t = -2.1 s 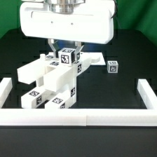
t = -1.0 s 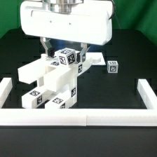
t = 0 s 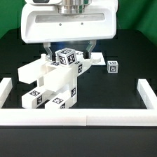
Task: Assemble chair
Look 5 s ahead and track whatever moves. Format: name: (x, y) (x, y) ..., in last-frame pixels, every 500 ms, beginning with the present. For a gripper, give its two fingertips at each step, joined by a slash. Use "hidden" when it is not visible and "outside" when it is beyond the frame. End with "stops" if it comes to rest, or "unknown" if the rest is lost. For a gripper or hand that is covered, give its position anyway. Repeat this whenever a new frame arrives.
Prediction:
white cube nut with markers: (67, 57) (67, 57) (67, 57) (66, 57) (64, 57) (61, 57) (62, 57) (62, 57) (64, 58) (67, 58) (71, 58)
white toy chair: (59, 77) (59, 77) (59, 77) (57, 77) (56, 76) (54, 76) (55, 77) (56, 77) (57, 77) (60, 77) (63, 77)
gripper: (55, 60)/(83, 58) (54, 61)/(79, 57) (58, 60)/(75, 57) (61, 60)/(72, 58) (60, 59)/(72, 59) (55, 60)/(67, 60) (56, 59)/(67, 61) (58, 59)/(67, 61) (61, 59)/(67, 62) (65, 59)/(68, 62) (70, 59)/(69, 63)

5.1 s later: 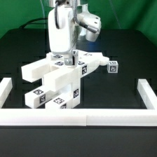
white cube nut with markers: (72, 58) (75, 59) (76, 59) (76, 59) (76, 59) (76, 59) (76, 59) (75, 59) (75, 59) (76, 59) (78, 59)
white toy chair: (63, 77) (66, 77) (67, 77) (67, 77) (67, 77) (67, 77) (67, 77) (67, 77) (68, 77) (68, 77) (70, 77)
gripper: (71, 59)/(69, 63) (76, 59)/(71, 63) (76, 57)/(70, 66) (71, 56)/(78, 65) (66, 57)/(84, 64) (62, 59)/(88, 63) (66, 61)/(85, 62) (70, 61)/(81, 62) (71, 60)/(80, 63) (73, 60)/(79, 64) (76, 60)/(78, 64)

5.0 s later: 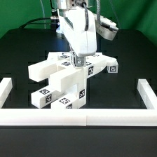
white cube nut with markers: (78, 59) (81, 59) (84, 60) (84, 60) (84, 60) (84, 60) (84, 60) (84, 60) (85, 59) (86, 60) (88, 60)
white toy chair: (70, 77) (72, 77) (75, 77) (76, 77) (76, 77) (76, 77) (76, 77) (76, 77) (76, 77) (77, 77) (79, 77)
gripper: (76, 60)/(78, 64) (80, 60)/(79, 64) (84, 60)/(80, 64) (86, 58)/(80, 66) (81, 55)/(89, 66) (74, 58)/(94, 66) (72, 61)/(98, 65) (70, 63)/(99, 64) (77, 64)/(90, 65) (78, 64)/(90, 65) (79, 63)/(89, 66)

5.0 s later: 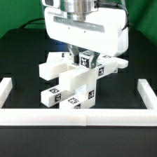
white cube nut with markers: (88, 60) (90, 61) (92, 62) (93, 63) (93, 63) (93, 63) (93, 63) (93, 63) (89, 63) stops
white toy chair: (79, 77) (82, 78) (85, 78) stops
gripper: (79, 63)/(89, 66) (80, 63)/(86, 67) (84, 63)/(85, 68) (86, 62)/(86, 69) (81, 60)/(93, 70) (80, 61)/(101, 69) (79, 62)/(106, 67) (76, 64)/(106, 66) (81, 65)/(96, 65) (83, 65)/(95, 66) (84, 64)/(95, 67)

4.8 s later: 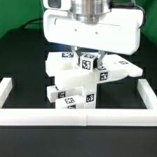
white cube nut with markers: (89, 63) (89, 62) (90, 62) (91, 63) (95, 64) (98, 65) stops
white toy chair: (86, 79) (86, 78) (87, 78) (87, 79) (91, 80) (94, 80) stops
gripper: (83, 64)/(95, 66) (85, 63)/(94, 67) (89, 63)/(95, 68) (91, 65)/(93, 69) (96, 65)/(95, 70) (102, 65)/(96, 70) (102, 63)/(94, 73) (97, 62)/(99, 73) (90, 62)/(105, 72) (84, 62)/(109, 69) (88, 64)/(103, 67)

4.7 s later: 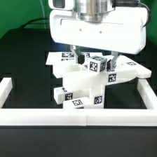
white cube nut with markers: (98, 65) (97, 65) (96, 64) (96, 64) (98, 65) (100, 65) stops
white toy chair: (94, 80) (94, 80) (94, 80) (93, 80) (95, 80) (98, 80) (99, 80) stops
gripper: (83, 63)/(109, 68) (90, 65)/(101, 67) (92, 64)/(101, 67) (94, 64)/(99, 69) (97, 65)/(97, 70) (103, 65)/(99, 70) (106, 65)/(100, 70) (103, 61)/(98, 73) (97, 62)/(104, 73) (88, 62)/(107, 71) (83, 63)/(110, 69)

